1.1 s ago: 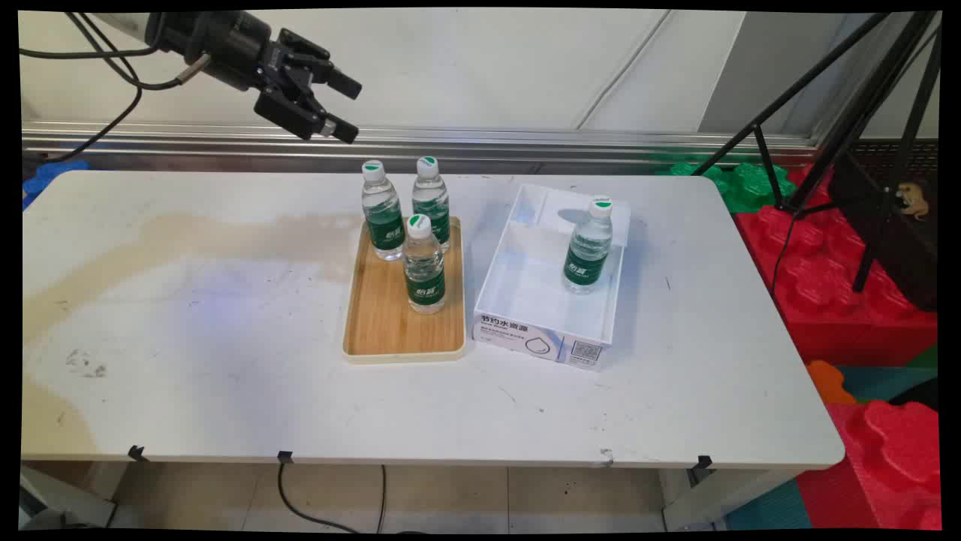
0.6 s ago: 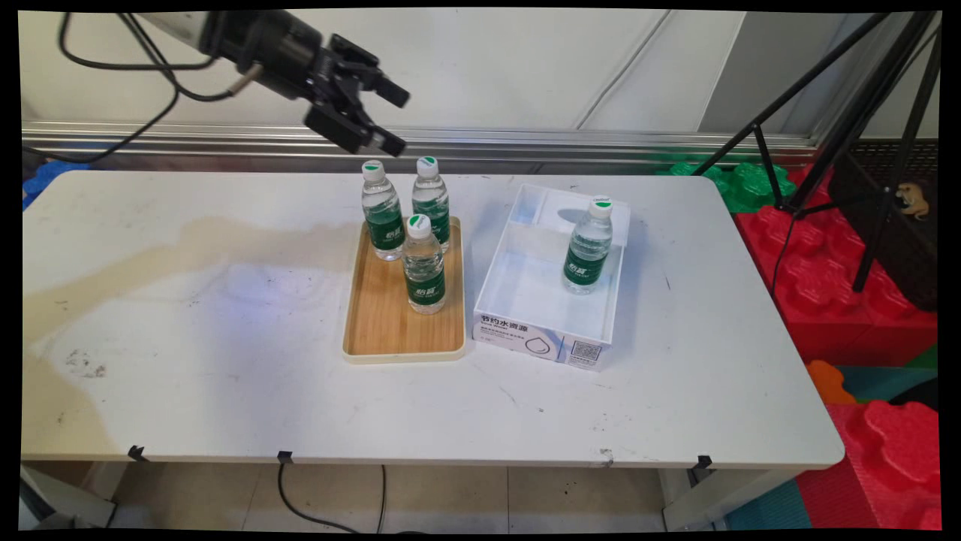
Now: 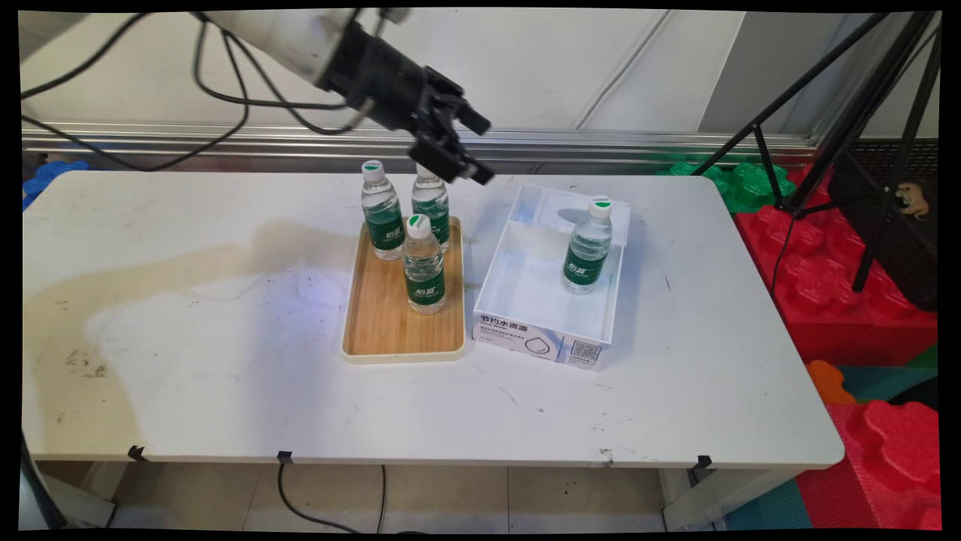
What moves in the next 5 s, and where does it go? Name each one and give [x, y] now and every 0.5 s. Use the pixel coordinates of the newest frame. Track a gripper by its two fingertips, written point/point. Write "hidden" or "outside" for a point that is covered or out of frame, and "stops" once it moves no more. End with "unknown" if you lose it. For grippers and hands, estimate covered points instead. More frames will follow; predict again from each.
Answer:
water bottle with green label: [589, 246] [589, 246] [589, 246] [589, 246] [590, 246] [591, 245] [590, 237] [583, 216] [568, 190] [535, 159] [498, 129]
robot gripper: [490, 177]/[488, 128] [536, 204]/[530, 155] [563, 231]/[558, 183] [583, 254]/[579, 207] [597, 260]/[593, 219] [607, 254]/[603, 224] [607, 245]/[603, 216] [601, 225]/[597, 195] [586, 201]/[583, 168] [555, 171]/[552, 137] [518, 141]/[516, 107]

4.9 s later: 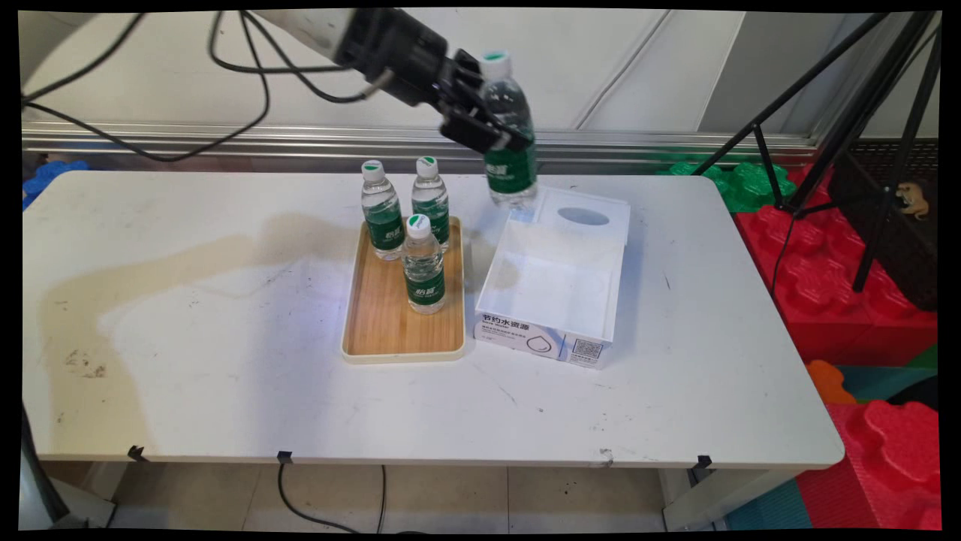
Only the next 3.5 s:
water bottle with green label: [506, 132] [444, 110] [386, 107] [355, 141] [346, 182] [355, 219] [368, 242] [377, 260]
robot gripper: [527, 144]/[524, 110] [461, 122]/[460, 87] [402, 120]/[404, 84] [370, 153]/[372, 117] [360, 193]/[363, 158] [369, 230]/[372, 197] [383, 253]/[384, 220] [390, 270]/[392, 239]

